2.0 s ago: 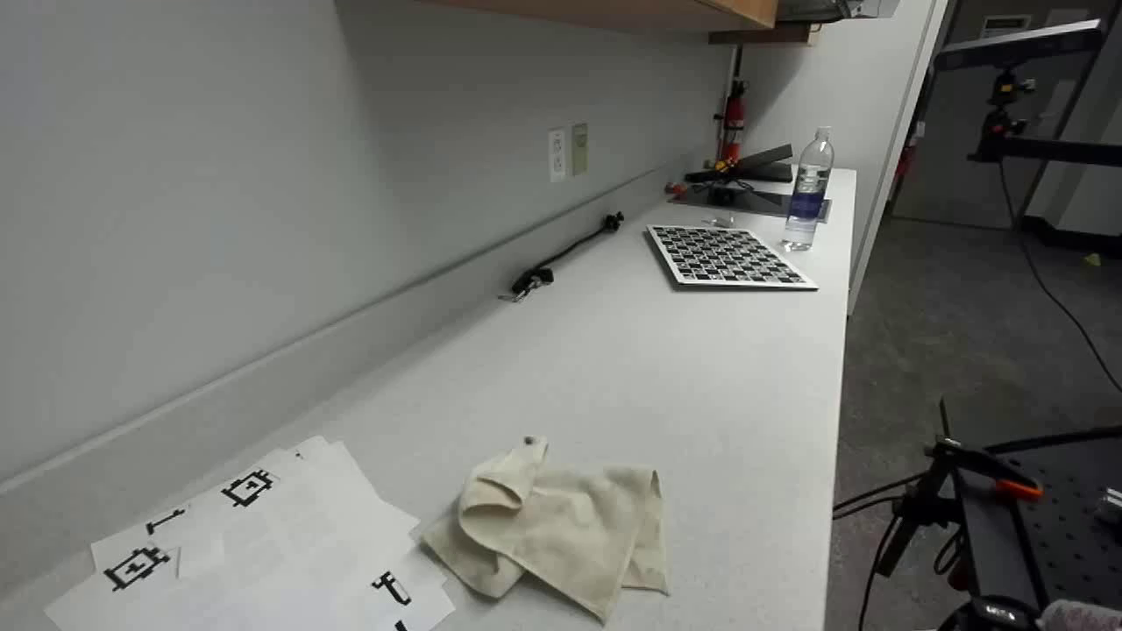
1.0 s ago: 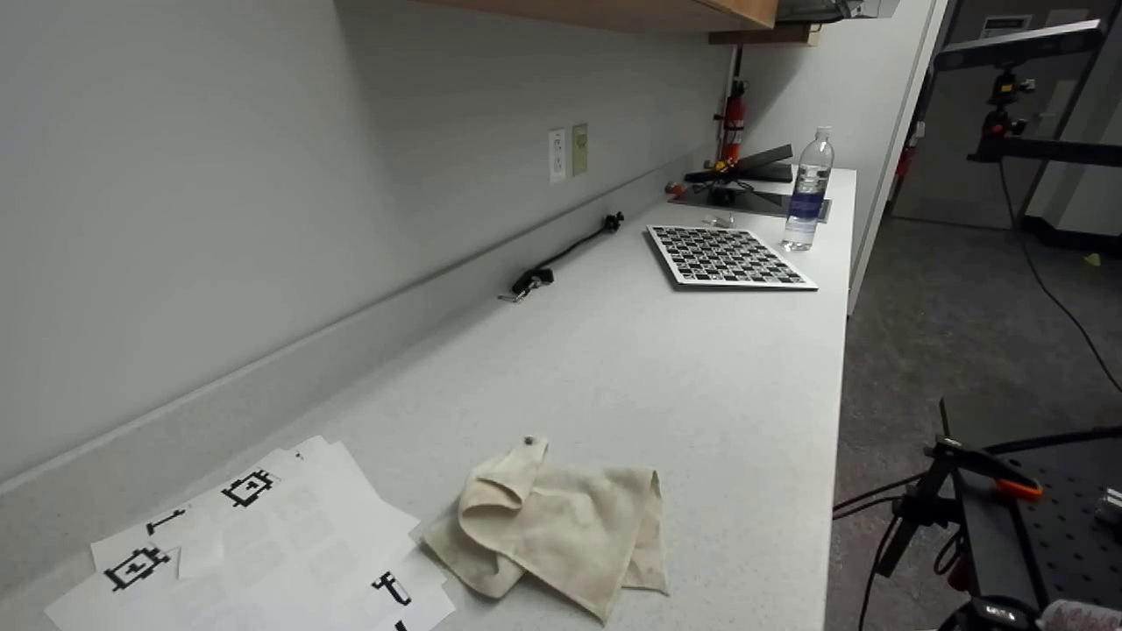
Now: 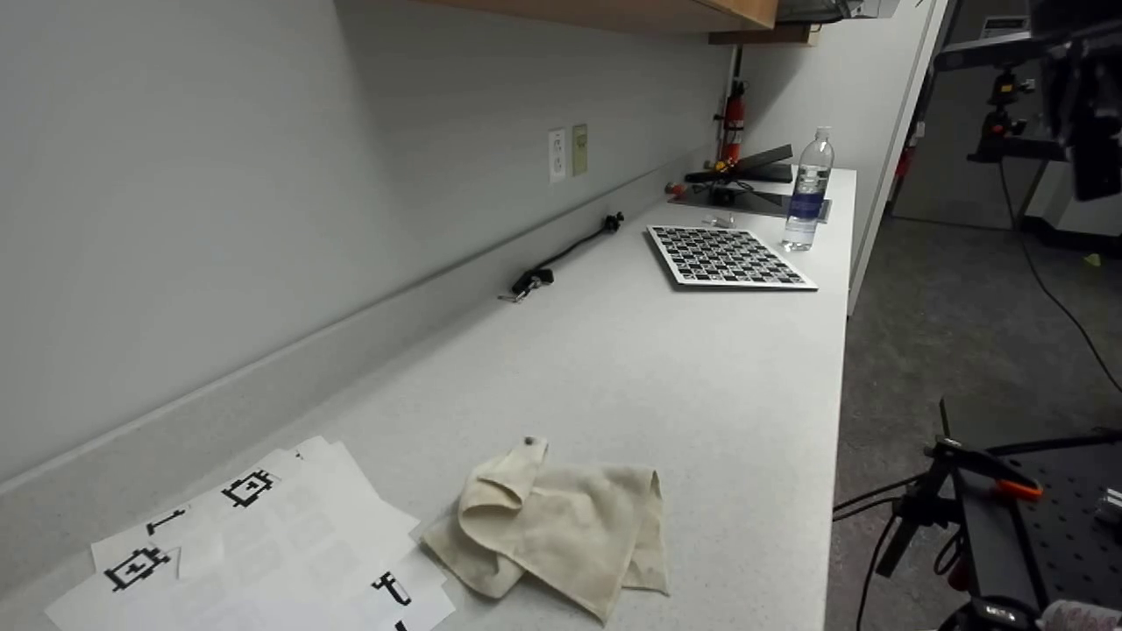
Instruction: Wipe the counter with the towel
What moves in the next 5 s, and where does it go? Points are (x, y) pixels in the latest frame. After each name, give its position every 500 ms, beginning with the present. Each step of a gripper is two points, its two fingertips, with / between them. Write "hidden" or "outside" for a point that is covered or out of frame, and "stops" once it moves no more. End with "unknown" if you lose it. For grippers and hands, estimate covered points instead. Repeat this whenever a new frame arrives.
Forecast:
beige towel: (554, 528) (554, 528) (554, 528) (554, 528) (554, 528) (554, 528) (554, 528) (554, 528) (553, 529) (553, 527) (564, 485)
gripper: (1094, 193)/outside (886, 255)/(922, 312) (767, 275)/(785, 338) (761, 275)/(778, 339) (726, 290)/(738, 352) (630, 352)/(632, 415) (590, 432)/(591, 504) (548, 439)/(540, 507) (528, 473)/(518, 544) (527, 482)/(519, 531) (533, 445)/(529, 455)

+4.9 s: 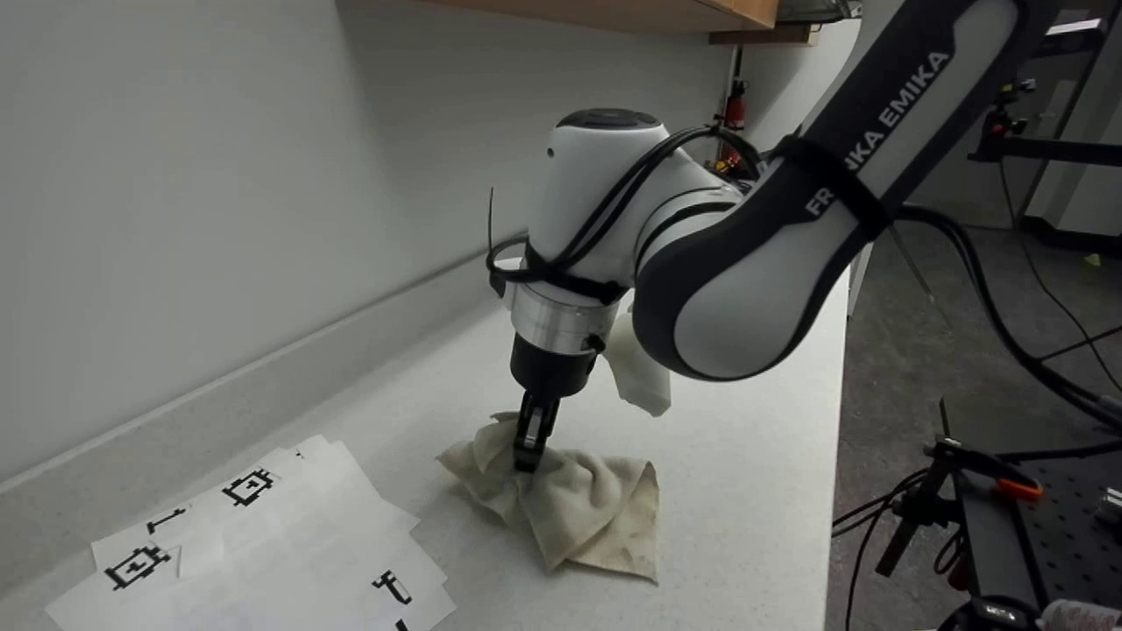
beige towel: (561, 496) (586, 417) (611, 396) (622, 405) (620, 416) (619, 416) (622, 419) (644, 407) (670, 393) (656, 406) (628, 431)
gripper: (529, 455)/(525, 468) (563, 380)/(560, 386) (599, 343)/(595, 347) (612, 366)/(607, 368) (609, 375)/(603, 377) (606, 371)/(601, 373) (607, 372)/(602, 373) (662, 348)/(657, 351) (663, 357)/(658, 359) (635, 378)/(629, 381) (598, 407)/(593, 411)

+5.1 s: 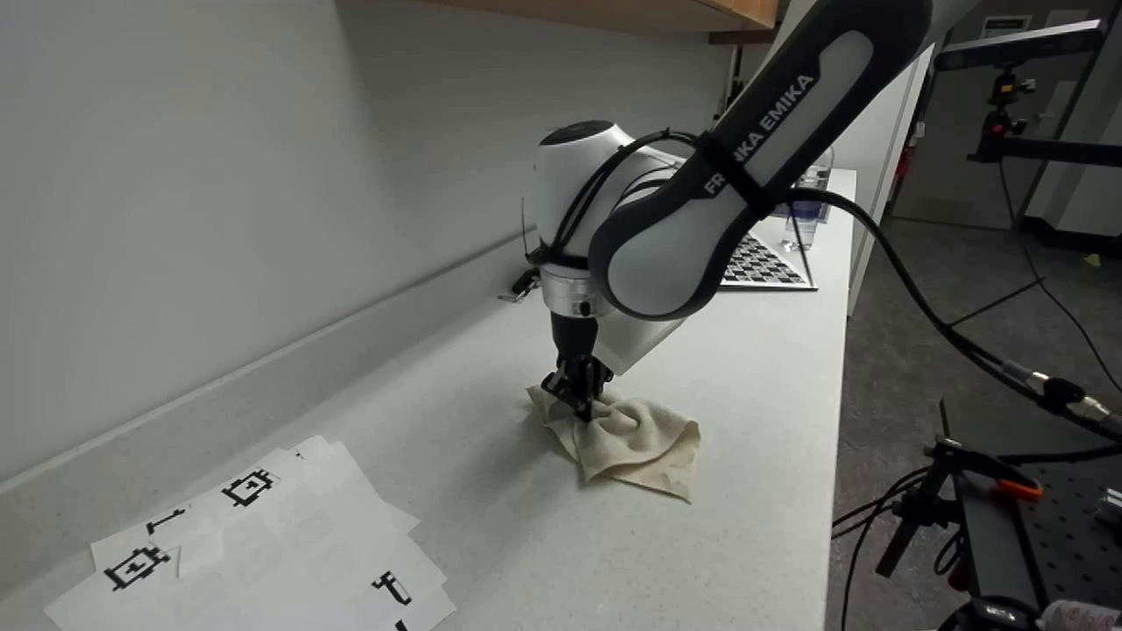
beige towel: (621, 438) (624, 420) (648, 389) (652, 385) (637, 398) (607, 429) (606, 426) (621, 403) (656, 370) (654, 376) (617, 412)
gripper: (591, 412)/(587, 416) (598, 394)/(593, 398) (637, 359)/(632, 362) (660, 345)/(655, 348) (629, 363)/(624, 366) (579, 405)/(574, 410) (563, 422)/(558, 427) (603, 376)/(599, 380) (647, 346)/(643, 349) (643, 350)/(638, 353) (593, 389)/(588, 393)

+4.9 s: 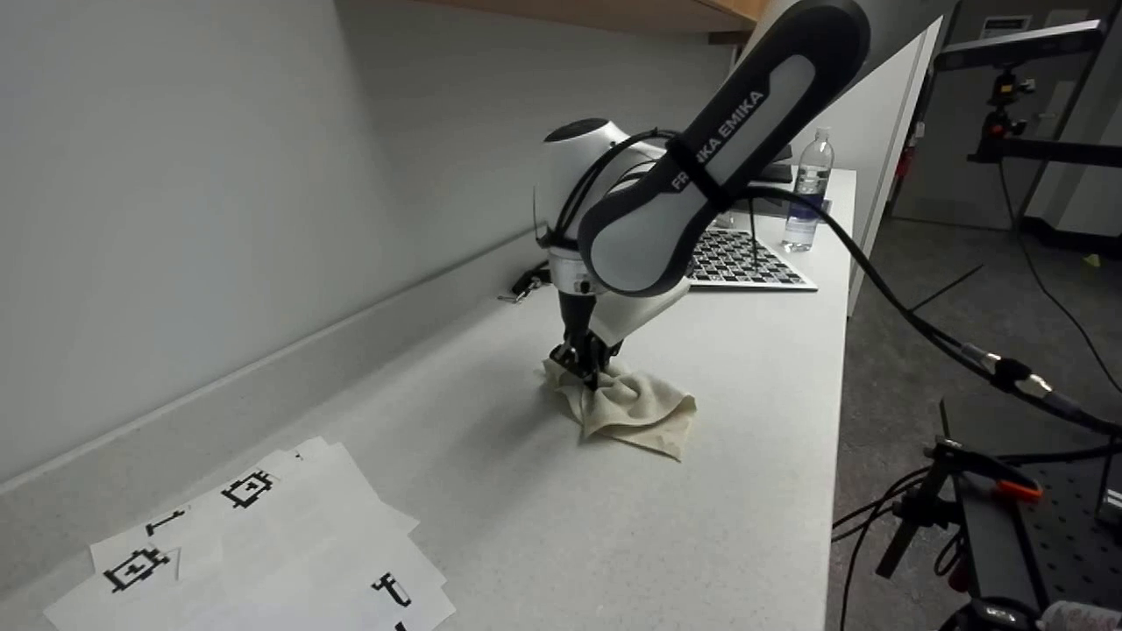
beige towel: (621, 407) (597, 441) (610, 424) (640, 390) (658, 379) (641, 411) (611, 476) (599, 499) (598, 470) (596, 455) (582, 475)
gripper: (600, 382)/(595, 386) (568, 418)/(564, 424) (587, 394)/(583, 399) (632, 359)/(626, 362) (654, 353)/(649, 355) (619, 385)/(614, 388) (578, 445)/(573, 451) (560, 468)/(557, 476) (568, 424)/(565, 432) (581, 389)/(569, 419) (595, 364)/(569, 425)

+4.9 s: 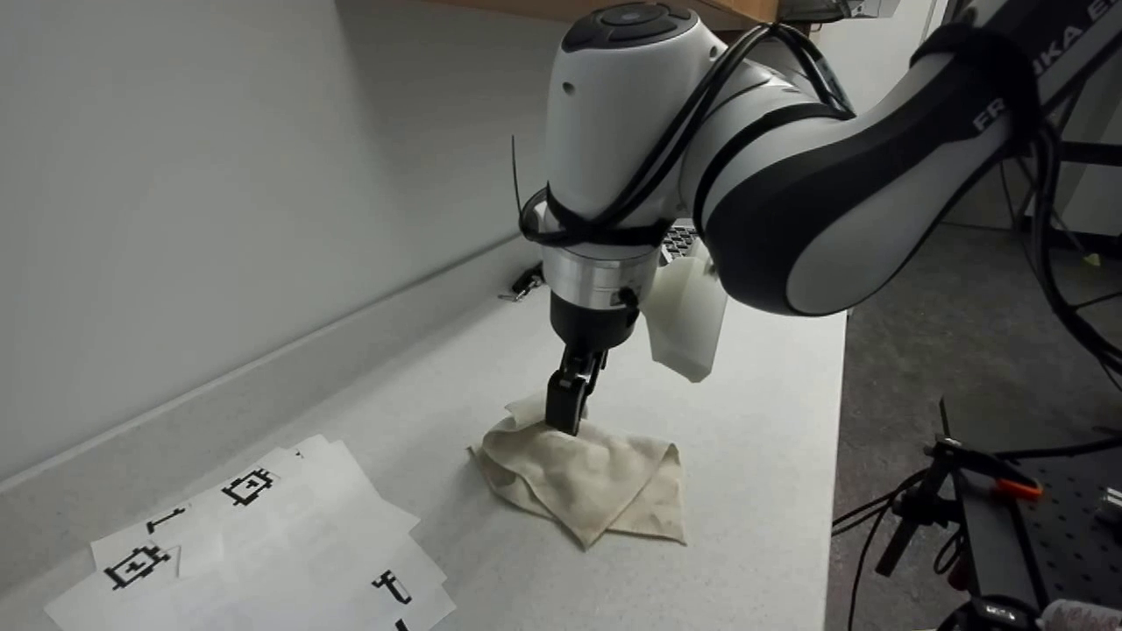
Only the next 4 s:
gripper: (593, 368)/(568, 427) (616, 349)/(587, 404) (675, 352)/(642, 399) (734, 350)/(700, 397) (757, 320)/(728, 366) (751, 301)/(722, 343) stops

